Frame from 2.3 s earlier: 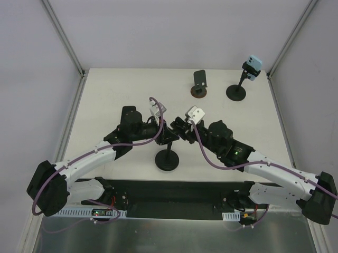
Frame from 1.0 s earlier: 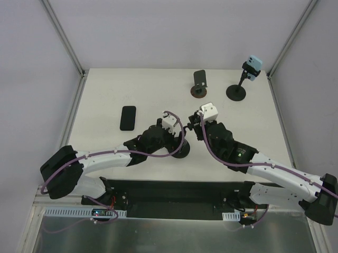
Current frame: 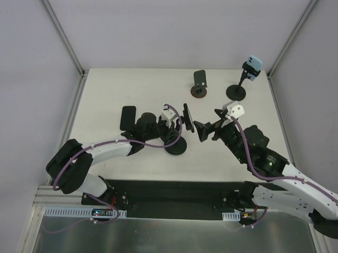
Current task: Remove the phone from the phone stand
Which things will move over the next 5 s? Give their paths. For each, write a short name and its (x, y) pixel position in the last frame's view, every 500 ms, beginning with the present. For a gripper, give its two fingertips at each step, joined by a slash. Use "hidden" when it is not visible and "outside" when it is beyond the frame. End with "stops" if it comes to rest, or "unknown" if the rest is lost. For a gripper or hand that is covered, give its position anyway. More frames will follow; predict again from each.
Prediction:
black phone: (188, 118) (187, 123) (187, 127) (187, 127) (187, 127) (187, 127) (187, 127) (184, 125) stops
robot's left gripper: (179, 131)/(179, 132) (178, 134)/(179, 138) (171, 126)/(177, 141) (155, 123)/(166, 138) (156, 126)/(167, 140) (160, 131)/(170, 144) (167, 133)/(177, 147) (165, 129)/(178, 141) (171, 132)/(181, 142) (177, 130)/(184, 137) (181, 133)/(183, 135)
robot's right gripper: (194, 121)/(214, 110) (186, 141)/(201, 125) (183, 141)/(197, 125) (187, 130)/(197, 110) (186, 136)/(191, 115) (182, 135)/(185, 114) (180, 134)/(183, 115) (175, 130)/(181, 115) (175, 126)/(186, 114) stops

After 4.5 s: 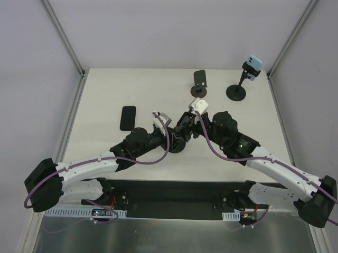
black phone: (185, 124) (184, 125) (182, 127) (179, 128) (178, 128) (178, 128) (178, 128) (174, 128) (145, 117) (138, 124) (144, 117)
robot's left gripper: (177, 130)/(184, 137) (181, 133)/(183, 135) (174, 135)/(176, 137) (171, 133)/(175, 138) (170, 131)/(179, 143) (171, 133)/(181, 145) (178, 135)/(180, 137) (173, 135)/(174, 136) (142, 122)/(144, 122) (139, 129)/(140, 129) (146, 119)/(147, 118)
robot's right gripper: (176, 126)/(187, 114) (176, 126)/(187, 114) (178, 131)/(186, 116) (178, 134)/(185, 120) (176, 133)/(183, 120) (177, 128)/(187, 118) (177, 127)/(187, 118) (177, 128)/(189, 116) (184, 131)/(198, 118) (186, 132)/(200, 120) (188, 130)/(203, 119)

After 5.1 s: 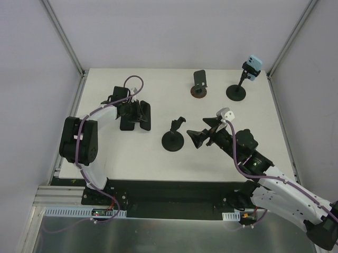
black round-base phone stand: (174, 135) (174, 135) (174, 135) (174, 135) (174, 135) (174, 135) (174, 135) (174, 135) (173, 130) (182, 115) (197, 100)
robot's left gripper: (146, 119)/(147, 119) (142, 120)/(147, 118) (138, 120)/(148, 117) (138, 119)/(150, 117) (137, 119)/(152, 118) (122, 109)/(141, 107) (102, 112)/(123, 112) (96, 119)/(118, 120) stops
robot's right gripper: (188, 130)/(203, 119) (187, 130)/(202, 119) (186, 131)/(201, 120) (186, 131)/(201, 120) (186, 131)/(201, 120) (184, 134)/(198, 121) (175, 133)/(187, 117) (174, 142)/(185, 130) (168, 127)/(176, 122) (184, 108)/(187, 107) (199, 92)/(202, 92)

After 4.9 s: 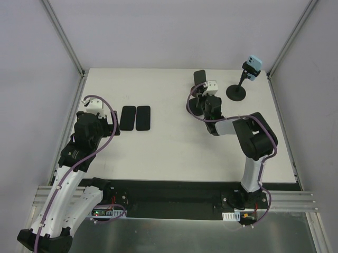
light blue phone: (253, 67) (253, 67) (253, 67) (253, 67) (254, 67) (254, 67) (254, 68) (253, 84) (226, 105) (189, 118) (182, 126)
black round-base phone stand: (241, 84) (241, 84) (241, 84) (241, 84) (241, 84) (241, 84) (241, 85) (240, 102) (220, 124) (189, 139) (184, 144)
robot's left gripper: (96, 121)/(117, 121) (95, 121)/(117, 121) (96, 121)/(117, 121) (95, 121)/(117, 121) (97, 122)/(118, 122) (97, 122)/(118, 123) (96, 122)/(117, 122) (95, 122)/(117, 122) (100, 121)/(121, 123) (118, 120)/(135, 127) (147, 123)/(159, 134)
robot's right gripper: (198, 93)/(201, 93) (194, 98)/(210, 96) (205, 103)/(223, 104) (231, 98)/(249, 104) (243, 74)/(259, 82) (240, 74)/(252, 79) (242, 78)/(251, 80) (241, 97)/(250, 99) (221, 120)/(231, 120) (187, 135)/(193, 129) (179, 141)/(189, 128)

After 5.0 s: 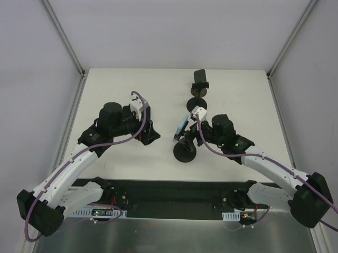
light blue phone: (182, 127) (181, 128) (184, 132) (187, 136) (187, 137) (188, 138) (189, 138) (188, 139) (182, 142) (176, 144) (172, 148)
black round-base phone stand: (184, 144) (184, 144) (188, 144) (190, 144) (191, 145) (191, 145) (191, 145) (190, 146) (186, 151) (183, 156) (181, 161)
robot's left gripper: (148, 123)/(161, 134) (171, 131)/(181, 144) (183, 142)/(193, 156) (188, 139)/(199, 153) (176, 123)/(192, 134) (183, 124)/(198, 137) (183, 123)/(201, 134) (184, 127)/(199, 135) (180, 127)/(192, 138) (175, 129)/(181, 142) (179, 138)/(180, 152)
robot's right gripper: (179, 141)/(189, 128) (188, 140)/(201, 130) (196, 135)/(212, 129) (201, 132)/(218, 127) (202, 132)/(218, 127) (202, 132)/(218, 128) (201, 134)/(218, 129) (201, 134)/(217, 129) (193, 138)/(208, 129) (181, 145)/(192, 132) (177, 155)/(181, 143)

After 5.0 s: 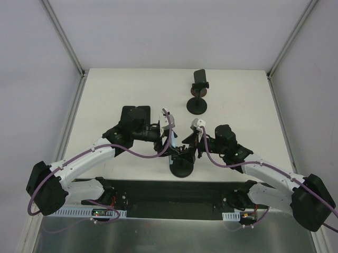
light blue phone: (172, 148) (173, 147) (174, 140) (177, 131) (181, 128) (182, 126) (182, 126) (183, 126) (181, 124) (179, 124) (176, 125)
black round-base phone stand: (181, 161) (179, 160) (180, 153) (182, 147) (184, 144) (184, 144) (183, 144) (184, 143) (182, 143) (180, 143) (178, 144)
robot's left gripper: (179, 138)/(180, 152) (181, 138)/(181, 153) (177, 128)/(182, 145) (172, 124)/(187, 137) (172, 121)/(183, 126) (179, 122)/(183, 124) (180, 122)/(182, 122) (183, 123)/(184, 124) (180, 120)/(184, 122) (176, 123)/(184, 128) (176, 121)/(183, 126)
robot's right gripper: (177, 154)/(182, 142) (176, 155)/(179, 146) (178, 146)/(183, 138) (180, 140)/(187, 133) (182, 138)/(190, 132) (182, 138)/(190, 132) (182, 138)/(189, 132) (180, 139)/(189, 132) (182, 139)/(183, 138) (181, 140)/(182, 138) (178, 142)/(179, 140)

